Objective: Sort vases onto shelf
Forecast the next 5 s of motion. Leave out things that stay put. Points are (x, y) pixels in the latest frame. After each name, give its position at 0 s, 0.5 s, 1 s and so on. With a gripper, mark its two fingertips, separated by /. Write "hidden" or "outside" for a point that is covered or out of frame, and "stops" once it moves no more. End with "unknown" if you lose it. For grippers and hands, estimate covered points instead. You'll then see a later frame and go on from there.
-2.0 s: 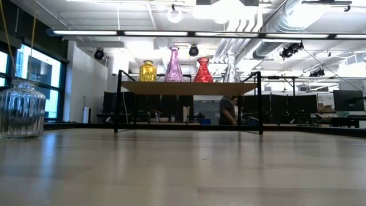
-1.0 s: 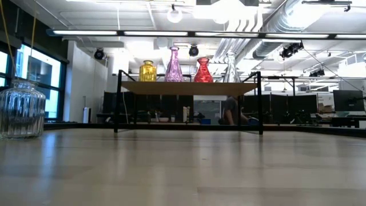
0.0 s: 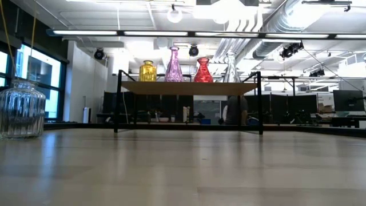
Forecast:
yellow embossed bottle vase: hidden hidden hidden hidden hidden hidden (135, 10) (143, 42) (144, 54) (143, 60) (145, 63)
robot's left gripper: outside outside outside outside outside outside outside (146, 27)/(150, 25) (145, 39)/(149, 37) (144, 46)/(148, 44) (147, 48)/(151, 46)

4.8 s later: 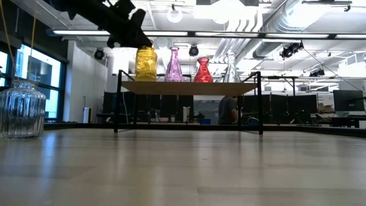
robot's left gripper: (148, 47)/(152, 45) (145, 49)/(149, 48) (143, 53)/(149, 51) (144, 52)/(150, 49) (141, 48)/(148, 44) (143, 49)/(149, 44) (144, 45)/(150, 40) (134, 22)/(139, 14) outside outside outside

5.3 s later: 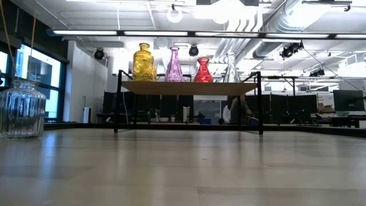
pink ribbed bottle vase: hidden hidden hidden hidden hidden hidden hidden (364, 50) (283, 25) (210, 34) (191, 42)
robot's right gripper: outside outside outside outside outside outside outside outside outside (224, 12)/(224, 12) (201, 24)/(201, 24)

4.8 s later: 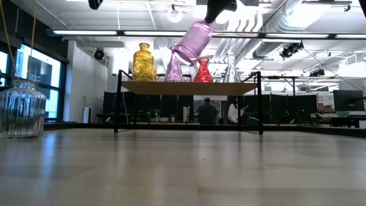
pink ribbed bottle vase: (193, 41) (188, 43) (186, 49) (186, 57) (186, 64) (184, 65) (182, 64) (183, 64) stops
robot's left gripper: outside outside (138, 9)/outside stops
robot's right gripper: (207, 21)/(207, 21) (200, 26)/(200, 26) (195, 29)/(195, 29) (199, 39)/(199, 39) (198, 44)/(198, 44) (196, 46)/(195, 46) (192, 47)/(192, 47) (190, 46)/(190, 46) (185, 43)/(185, 43) (181, 39)/(182, 39) (193, 46)/(193, 46)

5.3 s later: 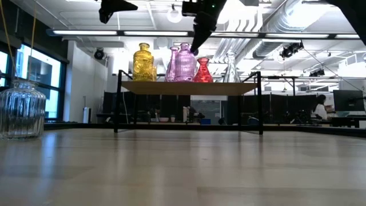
pink ribbed bottle vase: (185, 64) (178, 64) (172, 64) stops
robot's left gripper: (139, 7)/outside (139, 7)/outside (139, 7)/outside (133, 15)/(134, 3) (95, 6)/outside outside outside outside outside outside outside
robot's right gripper: (192, 51)/(192, 51) (185, 48)/(185, 48) (185, 53)/(186, 53) (190, 39)/(191, 40) (202, 30)/(202, 31) (207, 23)/(207, 25) (205, 12)/(206, 14) outside outside outside outside

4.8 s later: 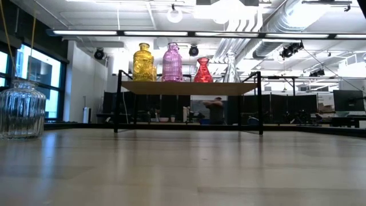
red ribbed bottle vase: hidden hidden hidden hidden hidden hidden hidden (27, 30) (99, 17) (135, 12) (145, 11)

